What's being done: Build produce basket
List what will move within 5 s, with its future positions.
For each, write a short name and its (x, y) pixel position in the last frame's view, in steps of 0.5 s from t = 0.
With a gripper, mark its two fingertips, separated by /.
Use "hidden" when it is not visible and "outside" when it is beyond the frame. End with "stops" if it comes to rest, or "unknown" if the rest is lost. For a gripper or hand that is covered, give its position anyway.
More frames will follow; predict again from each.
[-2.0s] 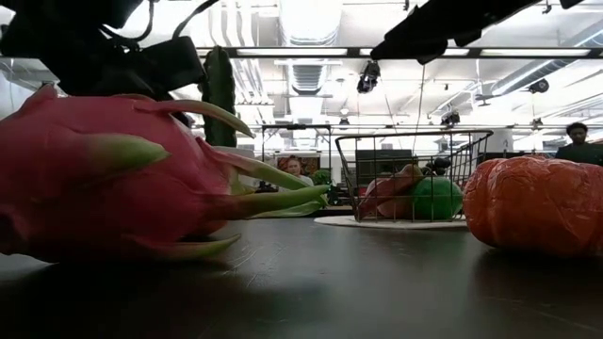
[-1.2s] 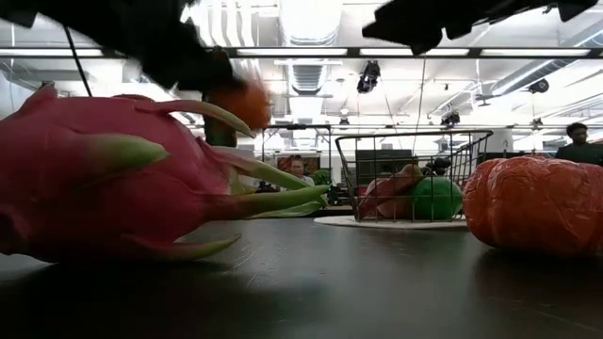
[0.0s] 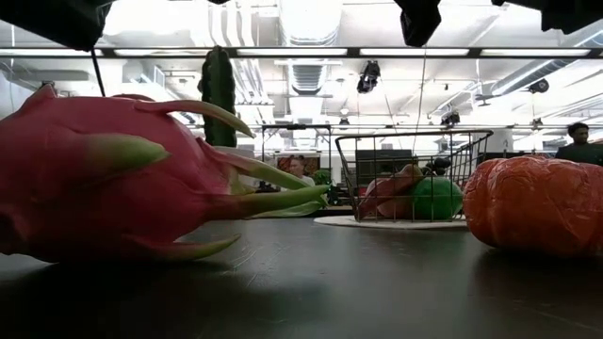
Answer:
orange: hidden hidden hidden hidden hidden (357, 53) (377, 131) (374, 166) (368, 175) stops
right gripper: (363, 0)/(377, 0) outside outside outside outside (354, 45)/(362, 54) (368, 129)/(383, 129) (363, 157)/(384, 154) (361, 137)/(380, 137) (366, 146)/(371, 147) (367, 160)/(372, 160)

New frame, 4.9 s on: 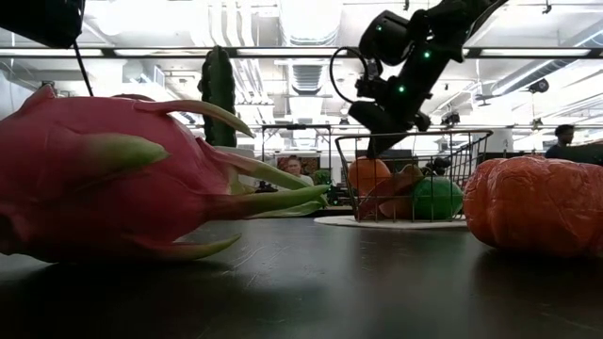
right gripper: (366, 158)/(370, 159) (374, 165)/(379, 166) (373, 163)/(378, 164) (358, 155)/(362, 156) (377, 162)/(381, 163) (375, 163)/(379, 164) (367, 157)/(371, 158) (373, 131)/(378, 132) (419, 67)/(423, 69) (525, 112)/(534, 111) (554, 179)/(559, 171)

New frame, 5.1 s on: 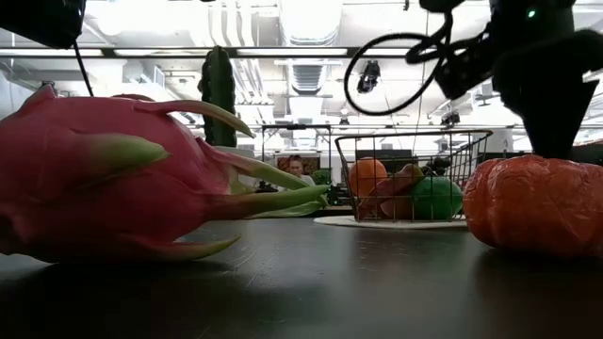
yellow mango: hidden hidden hidden (373, 24) (352, 4) (350, 1) (350, 4) (350, 8) (350, 13) stops
left gripper: outside outside outside outside (295, 0)/(278, 2) (349, 0)/(325, 8) (360, 1)/(334, 16) (361, 2)/(334, 23) (362, 3)/(334, 31) stops
right gripper: (556, 193)/(560, 184) (547, 201)/(552, 191) (483, 124)/(484, 121) (383, 12)/(380, 17) (358, 0)/(358, 0) (358, 0)/(362, 0) outside outside outside (381, 24)/(383, 14) (379, 21)/(383, 7)

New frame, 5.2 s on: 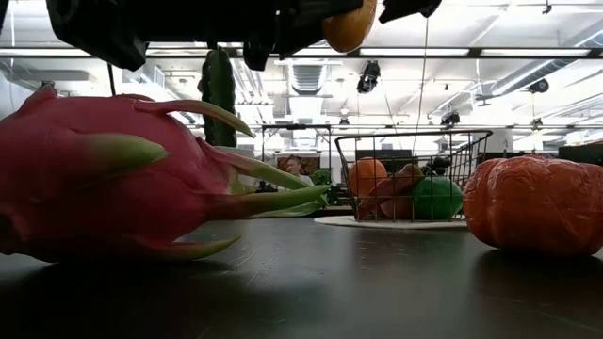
yellow mango: (350, 15) (350, 15) (351, 17) (355, 28) (360, 57) (367, 116) (367, 150) (365, 157) (365, 157) (371, 175) (371, 175)
left gripper: (363, 5)/(334, 33) (363, 6)/(334, 34) (364, 8)/(336, 36) (363, 11)/(336, 39) (362, 13)/(335, 41) (361, 13)/(335, 41) (361, 14)/(334, 41) (362, 14)/(334, 42) (361, 16)/(334, 43) (361, 19)/(334, 45) (361, 24)/(334, 50)
right gripper: (379, 20)/(383, 3) (365, 2)/(373, 0) (353, 0)/(358, 0) (356, 0)/(361, 9) (357, 26)/(366, 37) (355, 90)/(374, 95) (353, 115)/(375, 119) (351, 102)/(366, 109) (342, 114)/(347, 117) (356, 138)/(361, 140) (364, 91)/(368, 94)

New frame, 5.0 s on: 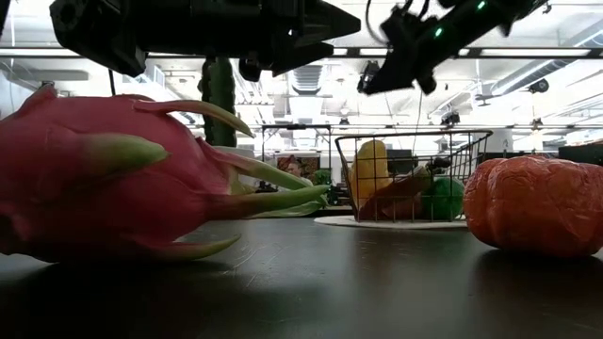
small orange pumpkin: (536, 206) (536, 206) (536, 206) (536, 206) (517, 202) (498, 197) (468, 198) (437, 204) (426, 187) (407, 147) (389, 107)
right gripper: (364, 91)/(368, 94) (390, 4)/(396, 0) outside (528, 108)/(560, 95) (503, 126)/(543, 128) (478, 144)/(526, 160) (450, 154)/(498, 175) (425, 164)/(461, 183) (413, 170)/(434, 189) (401, 137)/(410, 147) (389, 103)/(386, 105)

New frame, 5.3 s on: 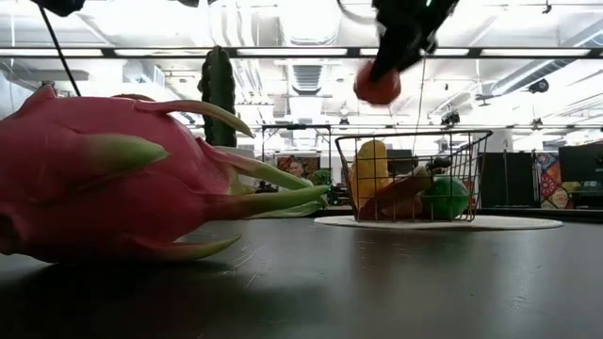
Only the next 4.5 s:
small orange pumpkin: (378, 83) (382, 154) hidden hidden hidden hidden hidden hidden hidden hidden
yellow-green fruit: hidden hidden hidden hidden hidden hidden hidden hidden (5, 141) (112, 34)
left gripper: outside outside (264, 6)/(261, 7) (272, 36)/(268, 40) outside (5, 179)/(47, 174) (4, 168)/(39, 164) (2, 150)/(27, 148) (0, 132)/(14, 132) outside
right gripper: (382, 83)/(371, 80) (383, 154)/(374, 154) (367, 146)/(383, 147) (390, 64)/(395, 87) (416, 6)/(398, 48) (421, 6)/(400, 46) (418, 10)/(396, 48) (415, 10)/(392, 47) (412, 10)/(388, 45) (411, 7)/(387, 40)

